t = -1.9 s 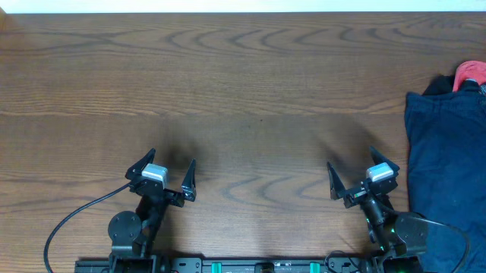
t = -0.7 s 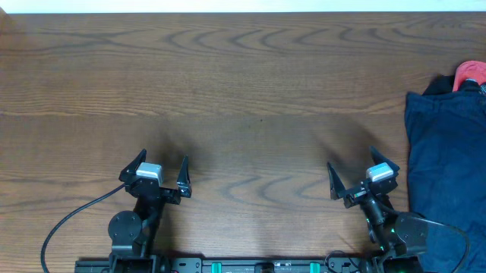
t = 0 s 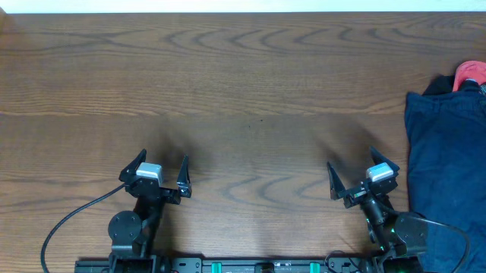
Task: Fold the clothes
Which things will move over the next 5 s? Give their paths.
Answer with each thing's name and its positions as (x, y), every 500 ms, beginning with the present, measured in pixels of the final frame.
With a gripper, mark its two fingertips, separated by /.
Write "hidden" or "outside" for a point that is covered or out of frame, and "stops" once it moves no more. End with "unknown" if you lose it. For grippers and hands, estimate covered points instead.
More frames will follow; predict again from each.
navy blue shorts: (451, 180) (451, 180) (451, 180) (451, 180) (451, 180) (451, 180) (451, 180) (451, 180) (452, 173) (402, 140) (310, 123)
robot's left gripper: (147, 152)/(186, 157) (147, 152)/(186, 157) (146, 152)/(185, 157) (151, 152)/(189, 158) (147, 145)/(185, 147) (152, 122)/(189, 114) (164, 124)/(199, 116) (165, 124)/(199, 116) (165, 127)/(199, 119) (159, 126)/(195, 119) (130, 139)/(171, 131)
robot's right gripper: (328, 163)/(367, 148) (320, 170)/(355, 150) (323, 168)/(358, 150) (318, 136)/(352, 126) (316, 123)/(348, 125) (379, 77)/(417, 92) (403, 88)/(432, 104) (406, 100)/(421, 107) (424, 90)/(424, 90) (337, 46)/(337, 46) (224, 96)/(250, 86)

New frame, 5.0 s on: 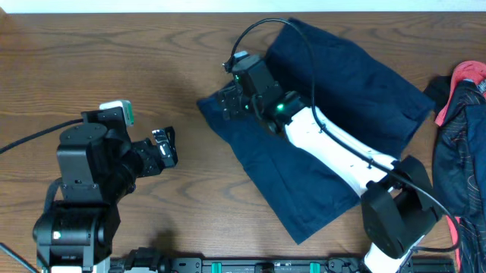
navy blue shorts: (310, 123) (310, 123) (310, 123) (329, 126) (333, 127) (333, 127) (290, 133) (256, 138) (252, 138) (251, 135) (251, 134)
robot's left gripper: (130, 139)/(171, 131) (152, 125)/(188, 116) (165, 122)/(199, 113) (166, 120)/(200, 114) (199, 125)/(230, 129) (210, 124)/(227, 127) (187, 139)/(187, 139) (140, 151)/(141, 151) (140, 151)/(141, 151) (138, 152)/(139, 152) (126, 159)/(150, 152)
robot's right gripper: (224, 96)/(250, 86) (310, 106)/(333, 107) (334, 161)/(351, 165) (364, 160)/(364, 160) (359, 134)/(376, 139) (338, 127)/(356, 130) (339, 127)/(358, 129) (335, 162)/(351, 168) (328, 181)/(328, 181) (348, 147)/(350, 148) (340, 167)/(354, 175)

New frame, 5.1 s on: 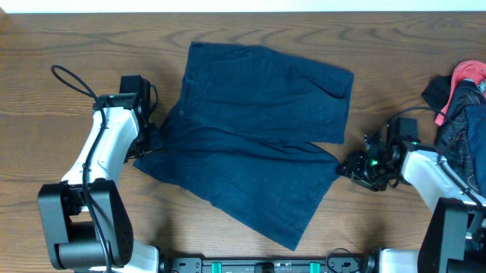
navy blue shorts: (251, 134) (251, 134) (287, 137) (287, 137) (287, 137) (288, 137) (289, 137) (289, 137) (289, 135) (283, 121) (283, 122)
robot's left gripper: (127, 159)/(151, 152) (130, 159)/(155, 151) (138, 161)/(162, 152) (155, 168)/(174, 162) (174, 201)/(194, 190) (185, 193)/(186, 192) (185, 190)/(186, 190) (185, 190)/(186, 190) (185, 190)/(186, 190) (186, 182)/(186, 182) (186, 182)/(187, 182)
robot's right gripper: (337, 171)/(351, 179) (326, 172)/(326, 172) (358, 143)/(375, 153) (357, 163)/(376, 174) (357, 174)/(378, 187) (351, 189)/(371, 202) (347, 199)/(364, 214) (361, 173)/(361, 173) (352, 156)/(352, 156) (338, 127)/(344, 133) (357, 171)/(365, 182)

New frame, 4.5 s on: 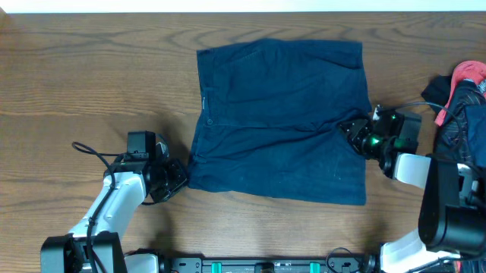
navy blue shorts: (283, 121) (283, 122) (284, 123) (285, 123) (286, 121) (286, 121) (289, 149) (305, 147) (305, 147) (305, 147) (309, 143)
robot's left gripper: (186, 182)/(186, 182) (186, 182)/(187, 182) (186, 182)/(187, 182) (186, 182)/(187, 182) (187, 182)/(187, 182) (192, 183)/(192, 182) (185, 205)/(185, 205) (183, 162)/(184, 162) (229, 188)/(249, 192) (257, 208)/(268, 212) (256, 199)/(256, 200)
robot's right gripper: (338, 127)/(344, 133) (357, 171)/(365, 182) (354, 203)/(364, 218) (348, 210)/(351, 215) (363, 201)/(363, 201) (389, 174)/(389, 174) (413, 146)/(413, 146) (392, 85)/(392, 85) (383, 90)/(383, 90) (385, 90)/(385, 90) (386, 87)/(386, 87)

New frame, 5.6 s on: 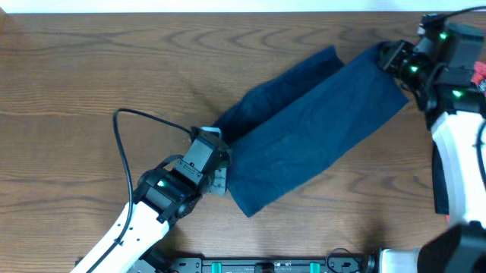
navy blue shorts: (307, 129) (294, 123) (286, 119) (283, 118) (282, 118) (278, 121) (269, 130) (271, 133) (271, 133) (273, 133) (280, 133)
robot's left gripper: (211, 166)/(212, 166) (197, 142)/(198, 141) (177, 121)/(180, 120) (160, 124)/(183, 114) (186, 154)/(212, 145) (203, 153)/(205, 152) (173, 149)/(176, 148) (155, 148)/(177, 138) (188, 140)/(207, 138) (191, 141)/(210, 139) (192, 127)/(210, 126)
robot's right gripper: (379, 45)/(379, 45) (355, 49)/(355, 49) (339, 53)/(339, 53) (337, 59)/(349, 63) (369, 104)/(385, 114) (356, 114)/(357, 114) (356, 161)/(357, 162) (361, 118)/(371, 123) (336, 91)/(354, 92) (338, 89)/(351, 90) (350, 94)/(350, 94)

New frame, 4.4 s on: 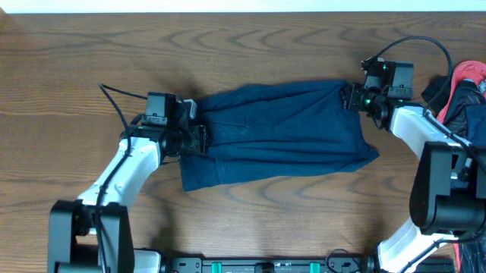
navy blue shorts: (271, 133) (279, 133) (286, 133) (290, 133) (298, 134) (304, 134) (306, 135) (298, 141) (287, 138) (274, 130) (266, 126)
robot's left gripper: (191, 143)/(210, 141) (191, 125)/(210, 124) (195, 124)/(211, 124) (195, 125)/(211, 123) (189, 137)/(211, 133) (208, 139)/(230, 133) (227, 135)/(246, 131) (238, 150)/(239, 150) (179, 125)/(180, 125) (191, 99)/(192, 99) (253, 109)/(254, 109)
robot's right gripper: (340, 89)/(355, 91) (343, 92)/(343, 92) (351, 104)/(363, 107) (364, 133)/(364, 133) (355, 118)/(369, 123) (372, 116)/(376, 119) (343, 143)/(344, 144) (342, 142)/(342, 142) (339, 130)/(339, 130) (342, 124)/(342, 124) (345, 131)/(345, 131)

